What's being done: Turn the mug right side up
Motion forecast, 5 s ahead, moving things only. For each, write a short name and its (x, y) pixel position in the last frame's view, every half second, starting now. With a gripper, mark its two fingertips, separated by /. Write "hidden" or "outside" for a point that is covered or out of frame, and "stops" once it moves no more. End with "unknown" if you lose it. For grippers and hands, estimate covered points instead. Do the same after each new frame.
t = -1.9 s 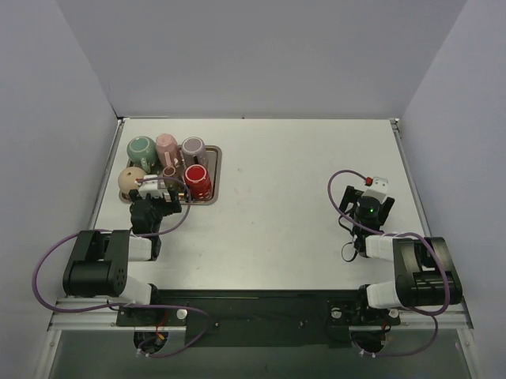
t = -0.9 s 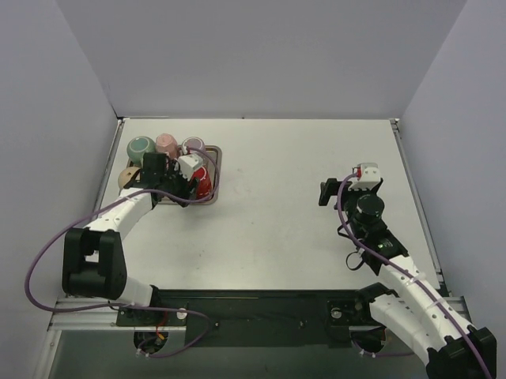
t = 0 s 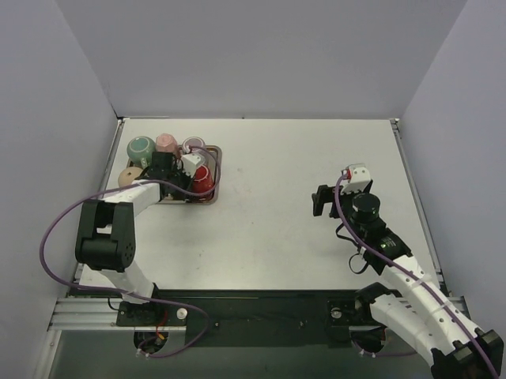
red mug: (201, 180) (225, 139) (240, 150) (286, 167) (333, 184) (374, 200) hidden (374, 200) stops
small brown striped mug: hidden (172, 178) (172, 178) (173, 178) (174, 179) (175, 179) (185, 169) (210, 152) (222, 149) (292, 155) (324, 185)
robot's left gripper: (190, 191)/(192, 193) (216, 156)/(218, 158) (234, 173)/(236, 174) (184, 162)/(205, 172) (159, 186)/(178, 192) (166, 187)/(177, 190) (179, 188)/(179, 189) (208, 154)/(209, 155) (224, 170)/(225, 171) (168, 163)/(191, 173) (117, 196)/(143, 199)
robot's right gripper: (313, 194)/(341, 190) (250, 187)/(272, 180) (239, 162)/(240, 162) (336, 160)/(336, 160) (359, 198)/(359, 198) (351, 183)/(378, 190) (331, 176)/(361, 179) (229, 169)/(248, 167) (219, 153)/(222, 152) (284, 146)/(285, 146) (319, 197)/(319, 197)

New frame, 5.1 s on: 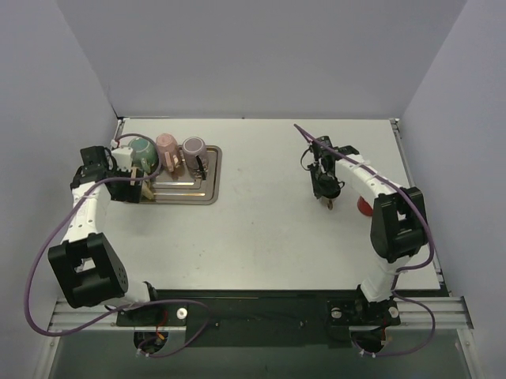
round beige mug: (132, 182) (132, 182) (132, 182) (134, 176) (150, 161) (213, 147) (240, 151) (278, 175) (295, 196) stops
robot's left gripper: (116, 195)/(141, 198) (129, 192)/(150, 191) (134, 191)/(152, 186) (136, 195)/(141, 194) (146, 179)/(151, 178) (210, 171)/(212, 171) (224, 176)/(226, 177) (171, 166)/(192, 168) (173, 174)/(196, 175) (183, 170)/(207, 171) (191, 165)/(196, 165)
robot's right gripper: (319, 197)/(320, 197) (314, 192)/(336, 191) (317, 188)/(340, 186) (317, 188)/(341, 185) (290, 185)/(315, 179) (220, 159)/(237, 153) (220, 150)/(220, 150) (266, 169)/(266, 169) (279, 197)/(280, 197) (272, 187)/(295, 184) (269, 189)/(293, 181)

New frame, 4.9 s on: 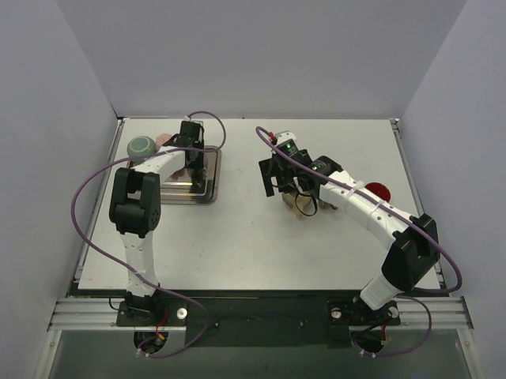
lilac mug with black handle: (195, 156) (212, 143) (251, 146) (273, 155) (290, 219) (297, 236) stops
pink mug: (168, 151) (168, 151) (168, 151) (168, 151) (168, 151) (168, 151) (173, 155) (197, 153) (227, 153) (261, 164) (320, 218)
robot's left gripper: (190, 165)/(199, 165) (196, 165)/(200, 165) (241, 164)/(243, 165) (236, 169)/(249, 175) (163, 165)/(188, 170) (154, 172)/(179, 173) (160, 161)/(173, 161) (178, 167)/(181, 167) (226, 161)/(228, 161) (235, 178)/(244, 184) (157, 160)/(182, 166)
robot's right gripper: (270, 188)/(294, 181) (269, 183)/(294, 176) (254, 160)/(270, 156) (260, 162)/(261, 162) (279, 227)/(279, 227) (287, 246)/(290, 245) (282, 237)/(299, 231) (280, 220)/(302, 212) (239, 181)/(256, 173) (253, 168)/(254, 168) (319, 219)/(320, 218)

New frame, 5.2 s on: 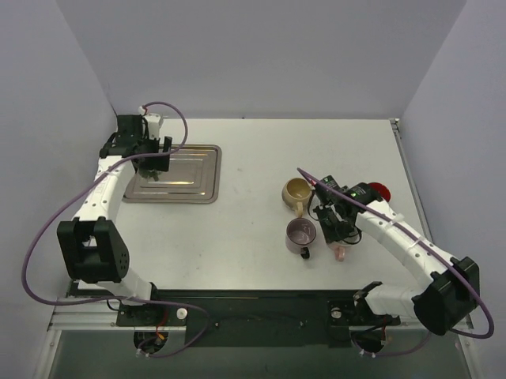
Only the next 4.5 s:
round green mug: (142, 152) (143, 153) (145, 153) (160, 150) (213, 148) (268, 164) (349, 199) (384, 236) (382, 246) (381, 244)
robot's left gripper: (142, 162)/(167, 166) (131, 169)/(156, 170) (137, 165)/(156, 161) (146, 167)/(151, 166) (219, 165)/(223, 165) (254, 190)/(256, 191) (222, 167)/(241, 182) (167, 182)/(191, 188) (161, 190)/(186, 195) (148, 189)/(174, 188)
robot's right gripper: (329, 241)/(330, 241) (320, 238)/(324, 237) (323, 230)/(350, 227) (324, 227)/(354, 222) (257, 195)/(281, 185) (255, 177)/(256, 177) (330, 174)/(331, 174) (369, 236)/(370, 236) (363, 230)/(371, 236) (359, 201)/(387, 211)

